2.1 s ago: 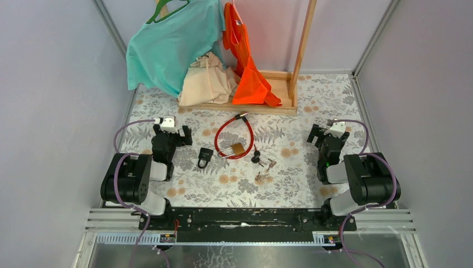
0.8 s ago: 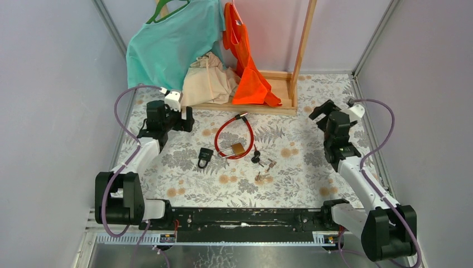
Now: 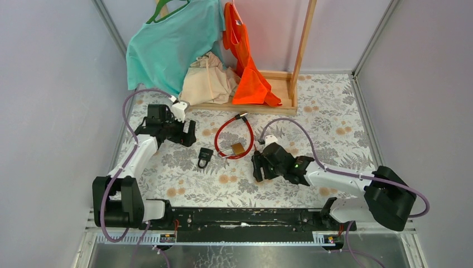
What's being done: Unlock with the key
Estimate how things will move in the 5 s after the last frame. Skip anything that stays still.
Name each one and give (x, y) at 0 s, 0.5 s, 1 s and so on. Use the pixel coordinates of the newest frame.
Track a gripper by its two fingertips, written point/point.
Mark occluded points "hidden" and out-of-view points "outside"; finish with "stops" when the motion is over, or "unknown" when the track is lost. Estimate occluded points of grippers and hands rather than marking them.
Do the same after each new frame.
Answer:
silver keys on a ring: (262, 176) hidden hidden hidden hidden (208, 165) (209, 163) (210, 161) (207, 159) (208, 157) (214, 157)
robot's left gripper: (180, 132)/(196, 139) (181, 129)/(196, 137) (180, 130)/(196, 138) (181, 130)/(196, 139) (206, 140)/(214, 152) (216, 154)/(212, 172) (215, 162)/(212, 175) (215, 161)/(210, 182) (209, 157)/(212, 176) (215, 156)/(217, 171) (216, 162)/(216, 163)
robot's right gripper: (254, 174)/(269, 169) (255, 177)/(263, 173) (257, 174)/(259, 174) (256, 173)/(256, 173) (230, 164)/(230, 164) (211, 160)/(211, 160) (210, 156)/(210, 156) (211, 153)/(211, 153) (211, 151)/(211, 151) (208, 149)/(208, 149) (213, 148)/(213, 148)

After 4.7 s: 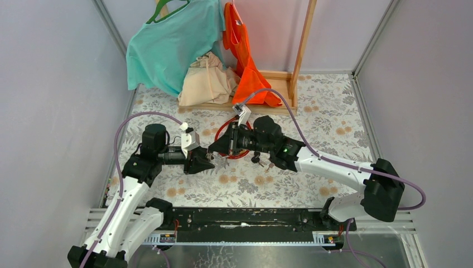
silver keys on a ring: (210, 156) (217, 158) (217, 158) (219, 162) (218, 163) (217, 163) (219, 163) (221, 162) (220, 163) (218, 162) (212, 160)
robot's left gripper: (216, 160)/(217, 167) (216, 162)/(216, 162) (216, 160)/(216, 160) (218, 165)/(218, 165) (219, 167)/(219, 167) (219, 163)/(218, 171) (217, 168)/(215, 177) (217, 168)/(216, 175) (218, 166)/(217, 171) (216, 164)/(216, 164) (207, 154)/(207, 154)
robot's right gripper: (210, 147)/(210, 147) (214, 149)/(214, 149) (218, 153)/(227, 145) (217, 154)/(220, 148) (213, 157)/(215, 153) (214, 157)/(214, 157) (220, 156)/(220, 156) (218, 154)/(218, 154) (217, 155)/(217, 155) (215, 161)/(219, 151) (214, 138)/(220, 135)

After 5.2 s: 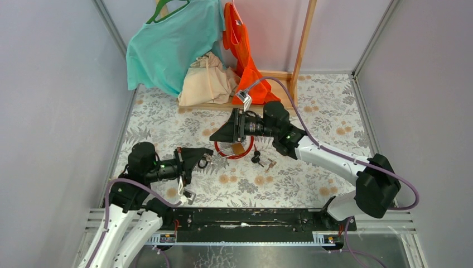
silver keys on a ring: (210, 158) (209, 150) (208, 147) (207, 147) (207, 145) (207, 144) (217, 147) (229, 161) (227, 168) stops
robot's left gripper: (209, 152)/(209, 152) (210, 141)/(210, 141) (209, 137)/(209, 137) (207, 135)/(207, 135) (206, 135)/(206, 135) (206, 135)/(206, 135) (205, 122)/(204, 143) (219, 153)/(219, 173) (223, 163)/(223, 172) (224, 166)/(223, 169) (223, 170)/(223, 170)
robot's right gripper: (210, 138)/(215, 137) (210, 139)/(212, 140) (210, 141)/(210, 141) (207, 144)/(207, 144) (206, 139)/(206, 140) (205, 139)/(205, 139) (219, 143)/(219, 143) (233, 160)/(233, 160) (226, 162)/(226, 162) (223, 162)/(223, 162) (221, 167)/(222, 160)

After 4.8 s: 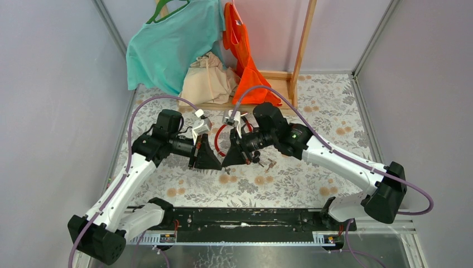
silver keys on a ring: (225, 170) (224, 169) (223, 168) (224, 168) (226, 165) (238, 165) (255, 165) (262, 166) (266, 168) stops
brass padlock: (232, 150) (232, 150) (232, 150) (232, 150) (232, 150) (232, 150) (232, 150) (232, 151) (233, 151) (233, 150) (230, 164)
robot's left gripper: (223, 169)/(223, 169) (223, 169)/(223, 169) (223, 169)/(223, 169) (223, 169)/(223, 169) (223, 160)/(222, 173) (217, 152)/(219, 167) (228, 150)/(230, 162) (232, 151)/(233, 156) (232, 156)/(233, 157) (231, 155)/(231, 155) (227, 165)/(227, 165)
robot's right gripper: (223, 164)/(223, 164) (223, 165)/(224, 158) (220, 164)/(221, 157) (221, 165)/(222, 160) (225, 161)/(225, 161) (236, 165)/(236, 165) (255, 162)/(255, 162) (266, 162)/(266, 162) stops

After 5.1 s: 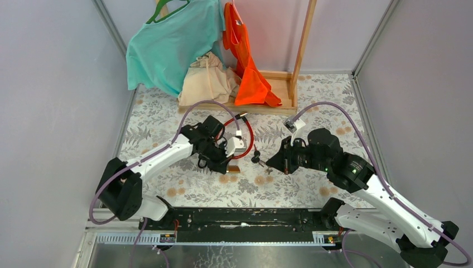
robot's left gripper: (226, 173)/(226, 173) (226, 179)/(226, 179) (224, 170)/(224, 171) (222, 162)/(223, 164) (221, 162)/(222, 166) (215, 171)/(215, 176) (217, 165)/(216, 174) (219, 165)/(216, 175) (216, 169)/(216, 171) (216, 172)/(216, 172) (219, 171)/(219, 171)

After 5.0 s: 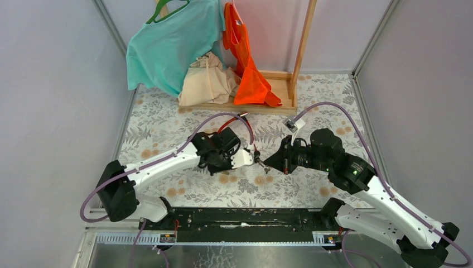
silver keys on a ring: (265, 167) (265, 167) (266, 167) (269, 167) (274, 162) stops
robot's left gripper: (219, 171)/(219, 171) (221, 167)/(221, 167) (225, 161)/(225, 161) (225, 153)/(225, 166) (222, 156)/(219, 171) (220, 155)/(217, 167) (220, 152)/(216, 167) (219, 155)/(216, 167) (219, 155)/(217, 168) (221, 154)/(220, 166) (218, 159)/(218, 165)
robot's right gripper: (265, 161)/(265, 161) (266, 161)/(266, 161) (267, 160)/(267, 160) (269, 162)/(269, 162) (274, 158)/(274, 158) stops

